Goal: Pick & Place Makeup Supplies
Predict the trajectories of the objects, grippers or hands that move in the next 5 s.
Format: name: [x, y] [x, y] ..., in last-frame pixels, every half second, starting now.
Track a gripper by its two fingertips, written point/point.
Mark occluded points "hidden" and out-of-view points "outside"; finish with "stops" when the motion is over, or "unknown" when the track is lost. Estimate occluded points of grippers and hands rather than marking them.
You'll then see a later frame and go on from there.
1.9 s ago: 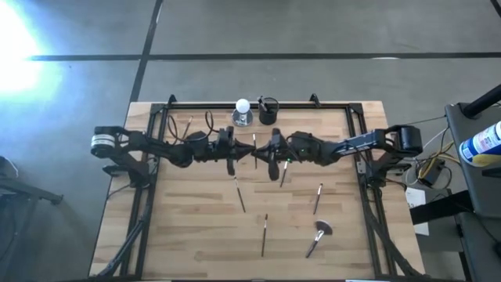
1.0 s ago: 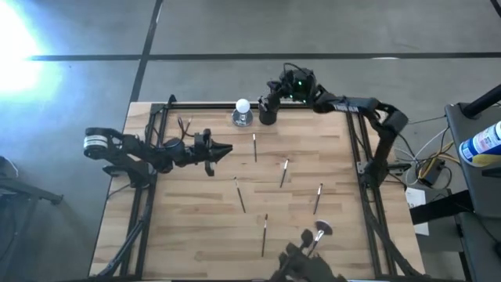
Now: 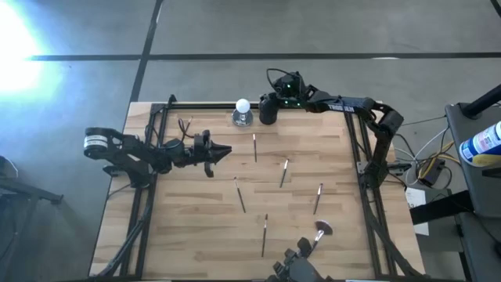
fan makeup brush: [319, 237] [319, 237] [319, 237] [319, 237] [318, 237] [317, 237] [312, 237] [310, 237] hidden [292, 225] [289, 225]
robot's right gripper: [265, 98]/[268, 96] [274, 115]/[274, 115] [293, 162]/[293, 162] [314, 206]/[314, 206] [315, 235]/[322, 235] [314, 229]/[325, 231] [303, 227]/[313, 226] [299, 223]/[301, 222] [291, 214]/[291, 214] [284, 217]/[288, 215] [279, 213]/[293, 210]

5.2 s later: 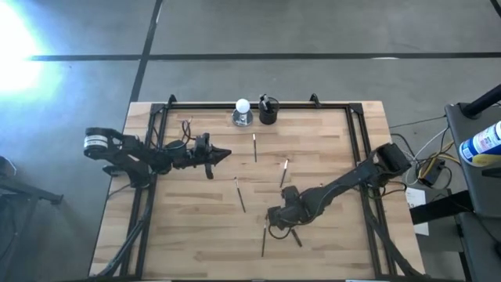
fan makeup brush: [289, 225] hidden hidden hidden [273, 111] [271, 106] [266, 97] [266, 102] stops
robot's right gripper: [279, 215]/[292, 212] [279, 216]/[289, 212] [282, 210]/[282, 210] [270, 179]/[270, 179] [259, 139]/[259, 138] [272, 81]/[272, 81] [267, 87]/[267, 87] [267, 95]/[267, 95] [269, 95]/[274, 93] [281, 110]/[281, 110] [292, 155]/[292, 155]

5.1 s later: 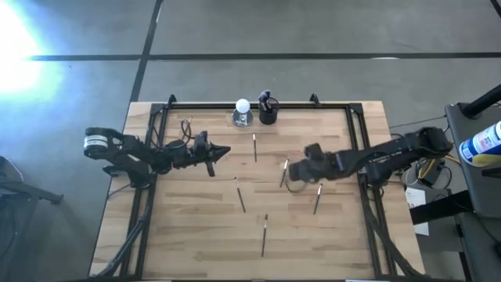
slim makeup brush: [318, 199] [318, 199] [318, 199] [313, 194] [301, 183] [289, 172] [281, 149] [278, 109] [273, 108] [268, 107] [267, 109]
robot's right gripper: [299, 163]/[299, 163] [322, 185]/[322, 185] [323, 186]/[328, 186] [320, 183]/[324, 183] [316, 183]/[316, 183] [297, 169]/[297, 169] [272, 152]/[272, 152] [277, 98]/[277, 98] [264, 89]/[264, 89] [265, 97]/[266, 96] [270, 103]/[273, 99]

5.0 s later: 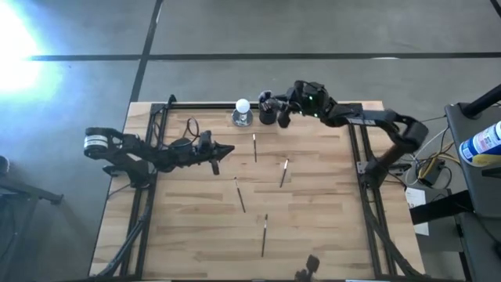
long thin makeup brush: [240, 194] [240, 194] [240, 194] [240, 195] [238, 197] [238, 196] [249, 192] [254, 189] [243, 189] [218, 192] [206, 192]
robot's left gripper: [235, 148]/[235, 148] [241, 163]/[241, 163] [232, 172]/[236, 175] [233, 176]/[239, 178] [235, 182]/[235, 182] [240, 172]/[240, 172] [259, 167]/[259, 167] [266, 168]/[266, 168] [253, 171]/[253, 171] [227, 180]/[227, 180] [204, 181]/[208, 185]
robot's right gripper: [270, 103]/[273, 99] [283, 133]/[283, 133] [296, 142]/[296, 142] [298, 146]/[298, 146] [299, 149]/[299, 149] [299, 149]/[299, 149] [299, 150]/[299, 150] [299, 150]/[299, 150] [298, 153]/[298, 153] stops

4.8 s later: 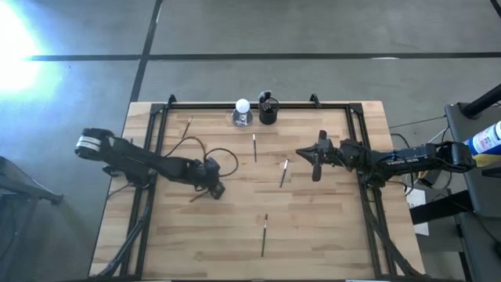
long thin makeup brush: [206, 192] [206, 192] [205, 192] [205, 193] [208, 195] [222, 191] [246, 179] [259, 176] [266, 172] [270, 167] [271, 158]
robot's left gripper: [217, 180]/[220, 183] [194, 193]/[198, 198] [187, 201]/[190, 205] [197, 208]/[200, 211] [192, 207]/[195, 208] [217, 208]/[217, 208] [238, 189]/[238, 189] [262, 188]/[262, 188] [265, 183]/[265, 183] [265, 180]/[265, 180] [258, 169]/[259, 173]
robot's right gripper: [295, 151]/[295, 151] [295, 152]/[295, 152] [295, 153]/[295, 152] [295, 152]/[295, 152] [295, 153]/[295, 152] [295, 153]/[295, 153] [292, 161]/[293, 159] [279, 169]/[279, 162] [271, 170]/[270, 161] [267, 167]/[267, 166] [269, 142]/[269, 142]

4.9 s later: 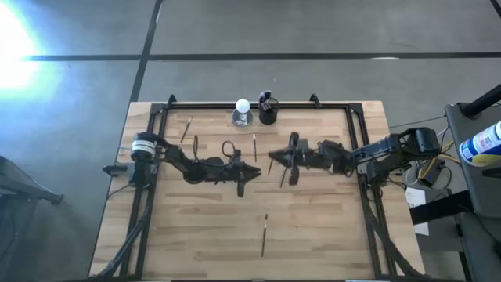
long thin makeup brush: [272, 162] [270, 143] [268, 124] [266, 105] stops
robot's right gripper: [269, 155]/[269, 154] [269, 94]/[270, 94] [263, 88]/[263, 88] [265, 96]/[267, 94] [279, 120]/[280, 116] [291, 157]/[290, 150] [287, 166]/[286, 159] [288, 166]/[287, 165] [283, 163]/[281, 158] [288, 168]/[285, 162] [293, 169]/[292, 166]

